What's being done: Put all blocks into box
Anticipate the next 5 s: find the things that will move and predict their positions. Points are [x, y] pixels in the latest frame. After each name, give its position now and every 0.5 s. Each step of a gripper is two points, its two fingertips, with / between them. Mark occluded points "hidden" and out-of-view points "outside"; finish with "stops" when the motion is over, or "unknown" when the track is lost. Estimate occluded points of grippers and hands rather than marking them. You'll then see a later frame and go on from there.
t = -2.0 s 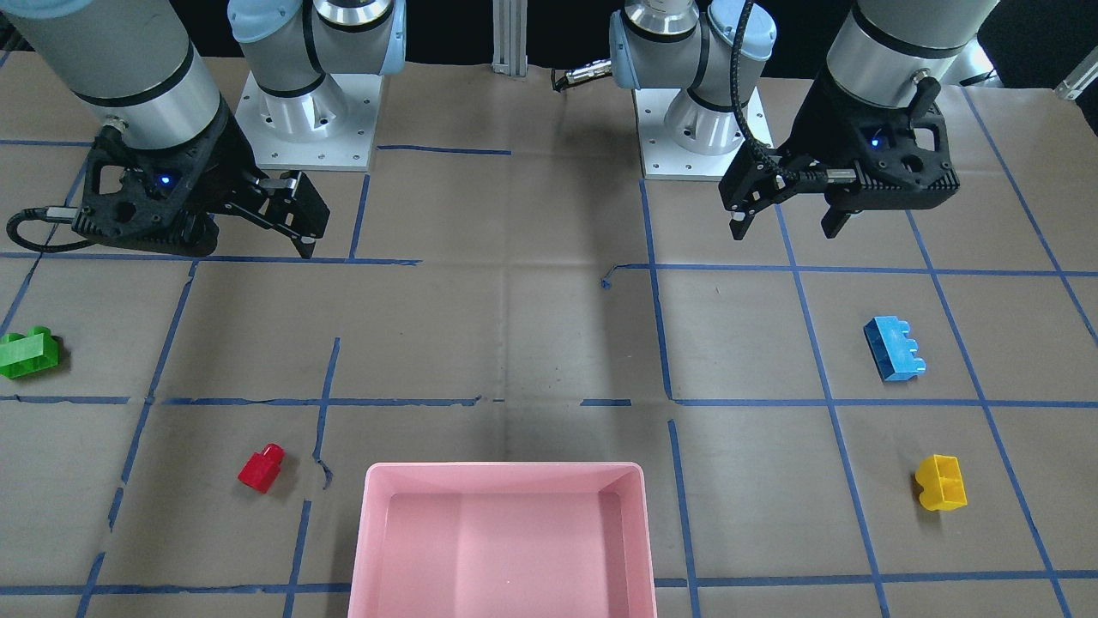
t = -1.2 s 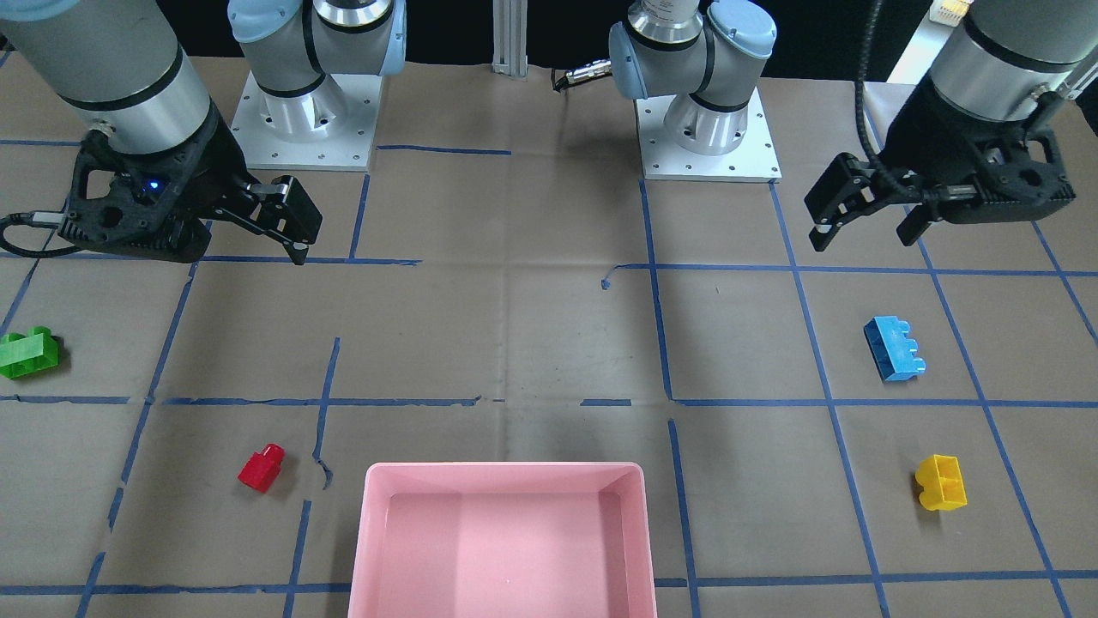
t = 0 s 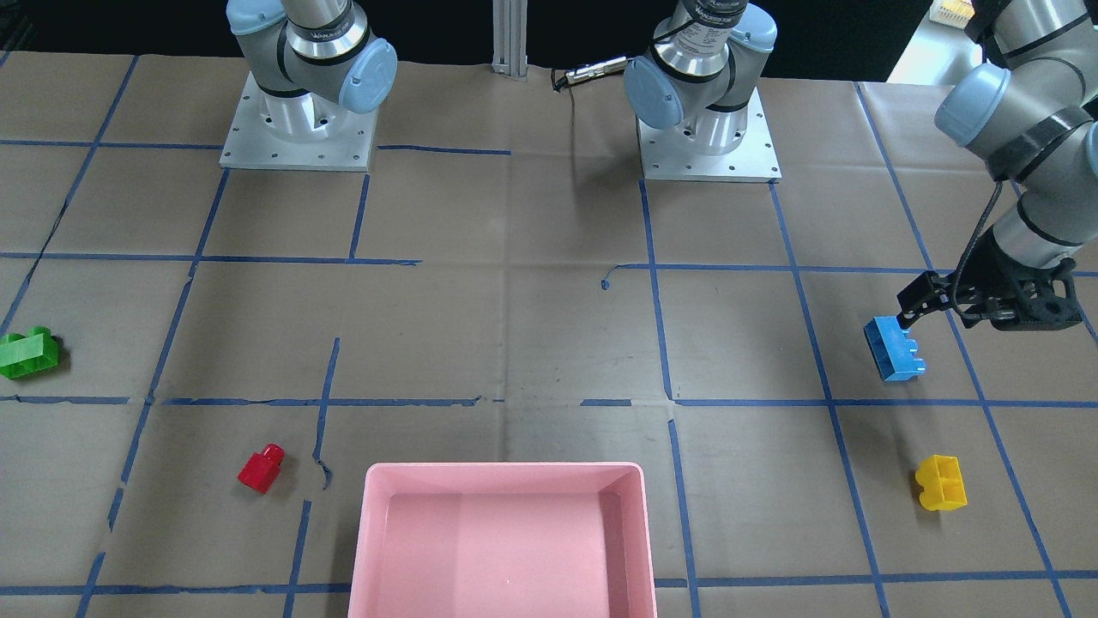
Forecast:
blue block: [894, 348] [894, 348] [894, 348] [895, 348] [897, 348] [900, 364] [873, 395] [766, 462] [660, 512] [554, 550] [510, 567]
green block: [29, 354] [29, 354] [29, 354] [29, 354] [29, 354] [24, 354] [21, 354] hidden hidden [129, 426] [205, 446]
robot's left gripper: [957, 324]/[898, 324] [926, 339]/[873, 338] [913, 346]/[864, 346] [906, 355]/[871, 353] [896, 359]/[887, 359] [900, 368]/[891, 367] [886, 403]/[876, 401] [780, 467]/[768, 467] [642, 544]/[629, 545] [603, 543]/[569, 546] [702, 543]/[623, 547]
robot's right gripper: outside outside [10, 314]/outside [52, 329]/outside [65, 335]/outside [53, 337]/[4, 347] [35, 340]/outside outside [25, 392]/outside [150, 404]/[84, 405] [231, 414]/[168, 413]

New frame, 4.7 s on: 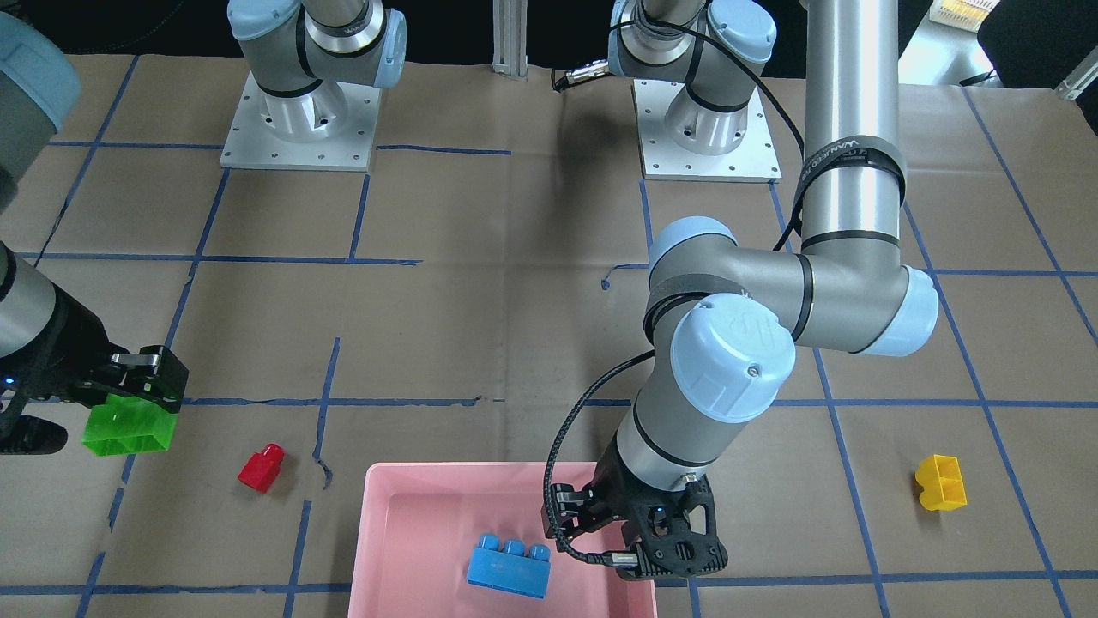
green block: [129, 426] [262, 460] [339, 482] [385, 496] [431, 511] [448, 517] stops
yellow block: [940, 482] [940, 482] [940, 482] [940, 482] [940, 482] [942, 484] [919, 490] [831, 506] [743, 522] [685, 528] [630, 532]
robot's left gripper: [624, 541]/[567, 545] [773, 532]/[697, 538] [912, 491]/[842, 495] [991, 481]/[918, 469] [998, 495]/[929, 471] [971, 499]/[916, 479] [949, 495]/[925, 487] [900, 500]/[874, 495] [763, 518]/[736, 522] [634, 526]/[608, 534] [604, 515]/[565, 527]
robot's right gripper: [180, 405]/[116, 405] [291, 432]/[229, 429] [435, 481]/[379, 476] [493, 510]/[432, 503] [480, 509]/[403, 502] [375, 461]/[288, 459] [284, 441]/[204, 433] [284, 451]/[216, 437] [301, 476]/[239, 460] [299, 476]/[249, 462] [289, 474]/[260, 466]

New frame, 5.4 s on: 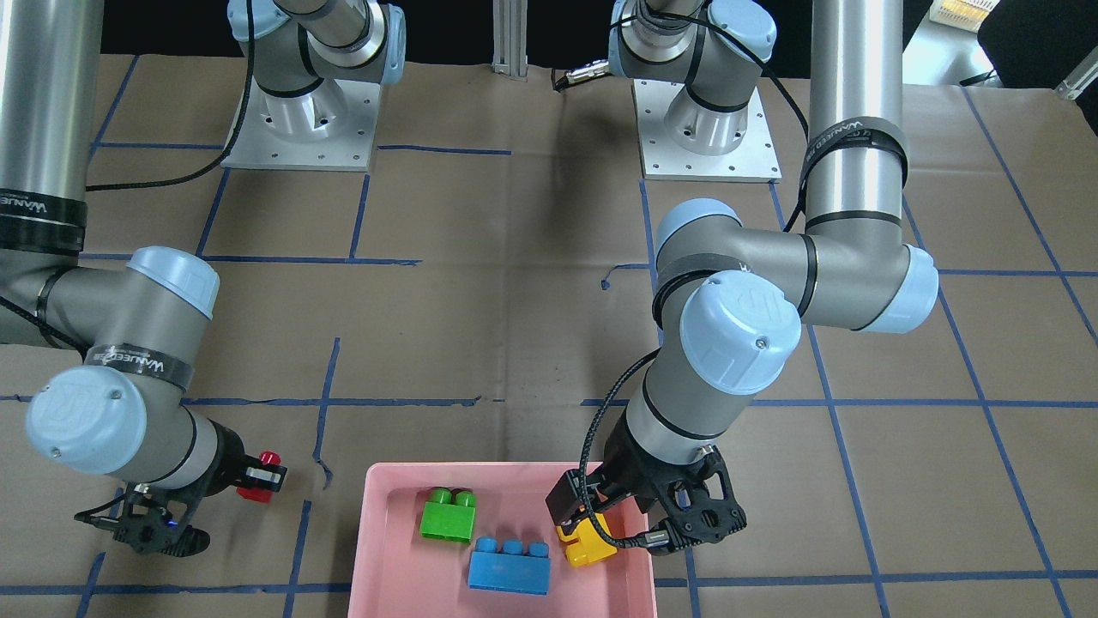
red block: [259, 477] [279, 491] [300, 504] [378, 525] [435, 547] [440, 574] [444, 601] stops
robot's left gripper: [634, 507]/[564, 527] [678, 463]/[603, 480] [738, 368]/[657, 377] [773, 279]/[687, 280] [772, 256]/[687, 258] [757, 232]/[673, 232] [760, 225]/[675, 224] [764, 219]/[679, 217] stops
robot's right gripper: [277, 481]/[253, 475] [231, 500]/[203, 494] [315, 505]/[282, 499] [426, 525]/[394, 518] [454, 537]/[390, 524] [460, 532]/[384, 530] [457, 524]/[380, 540] [416, 492]/[330, 508] [329, 385]/[236, 393] [307, 276]/[215, 278] [310, 255]/[219, 252]

